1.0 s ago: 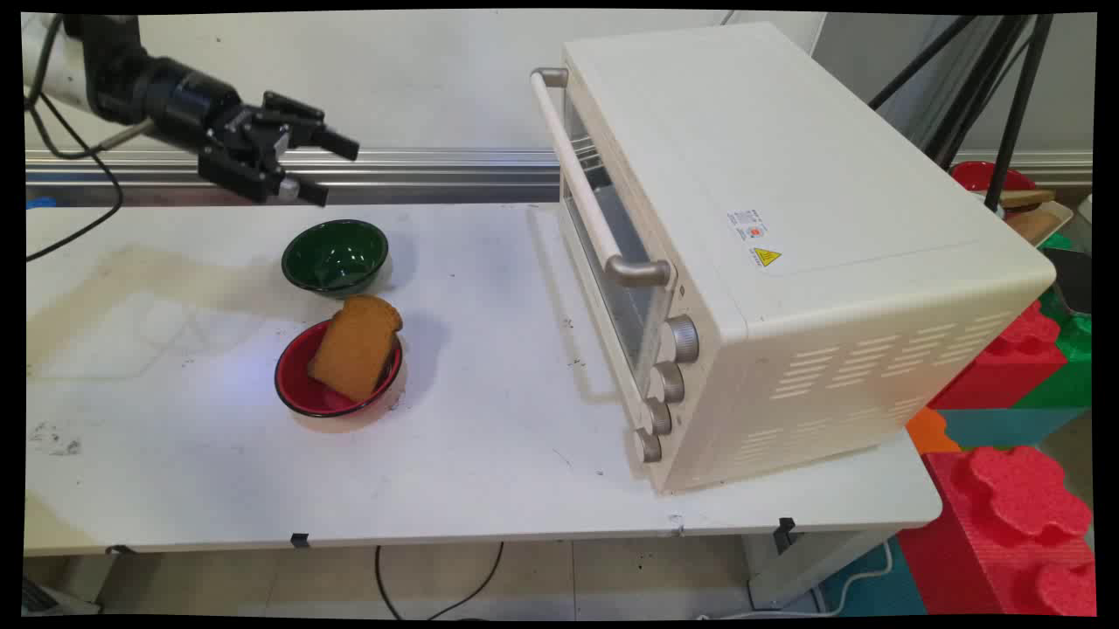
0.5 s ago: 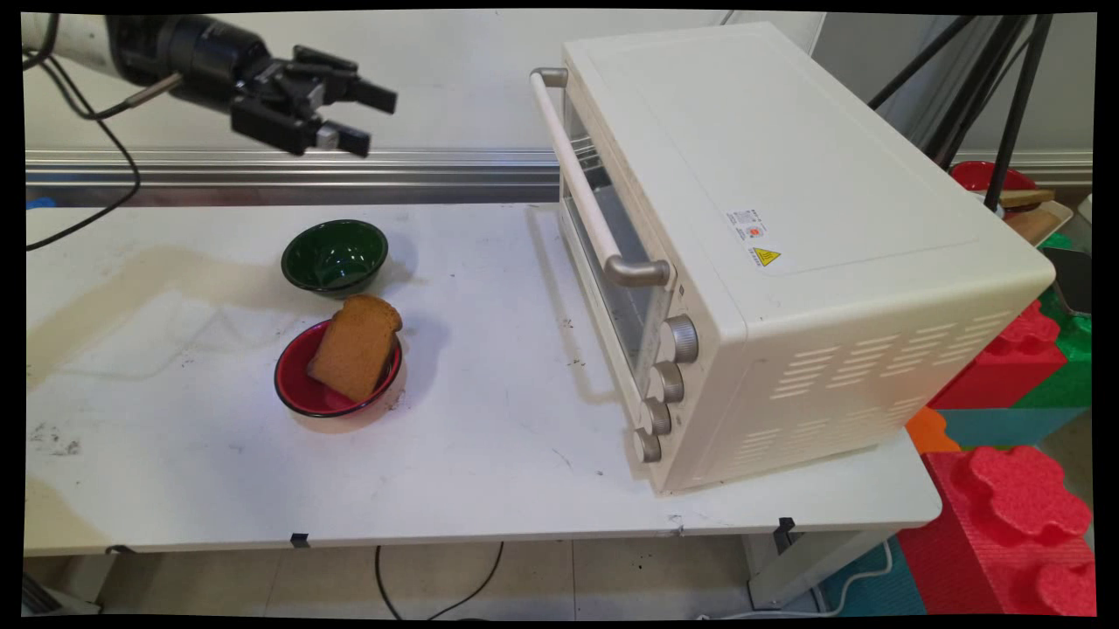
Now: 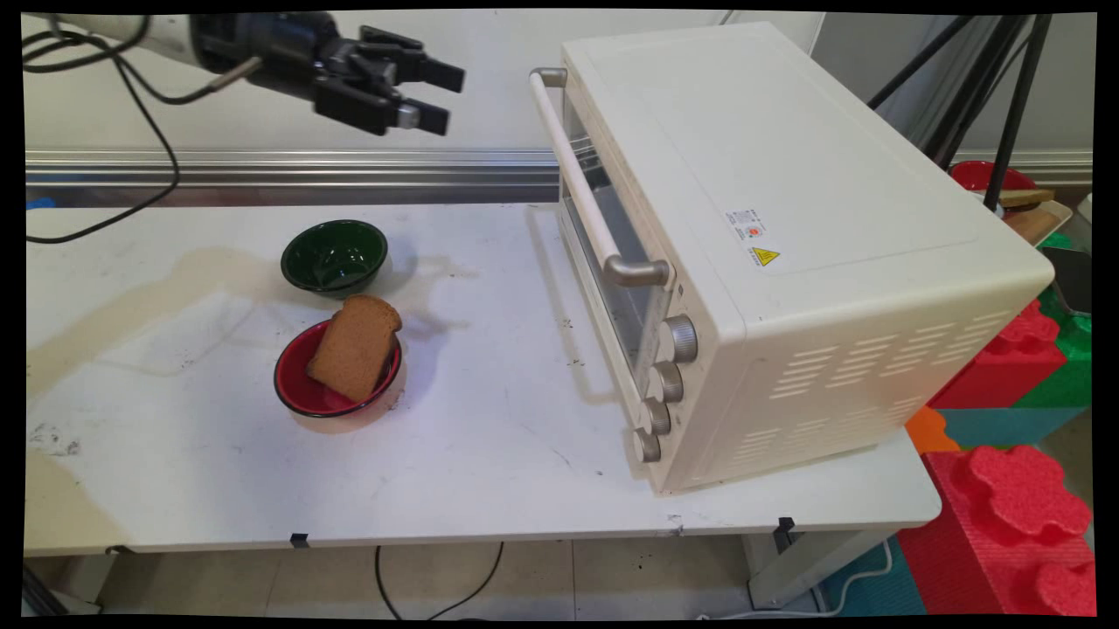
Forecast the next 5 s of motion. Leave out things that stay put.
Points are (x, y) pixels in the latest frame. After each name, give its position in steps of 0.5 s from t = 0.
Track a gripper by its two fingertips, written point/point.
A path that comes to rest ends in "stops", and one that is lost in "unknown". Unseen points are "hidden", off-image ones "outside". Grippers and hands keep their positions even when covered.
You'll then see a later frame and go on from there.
glass oven door with handle: (603, 231) (603, 231) (603, 231) (603, 231) (600, 232) (588, 235) (574, 242) (552, 254) (526, 272) (513, 290) (507, 308)
black robot gripper: (463, 80)/(446, 122) (516, 91)/(509, 132) (558, 112)/(557, 136) (587, 132)/(583, 142) (593, 147)/(588, 156) (579, 160)/(573, 169) (552, 175)/(547, 185) (515, 202)/(510, 213) (465, 242)/(460, 253) (436, 279)/(431, 290) (421, 313)/(416, 323)

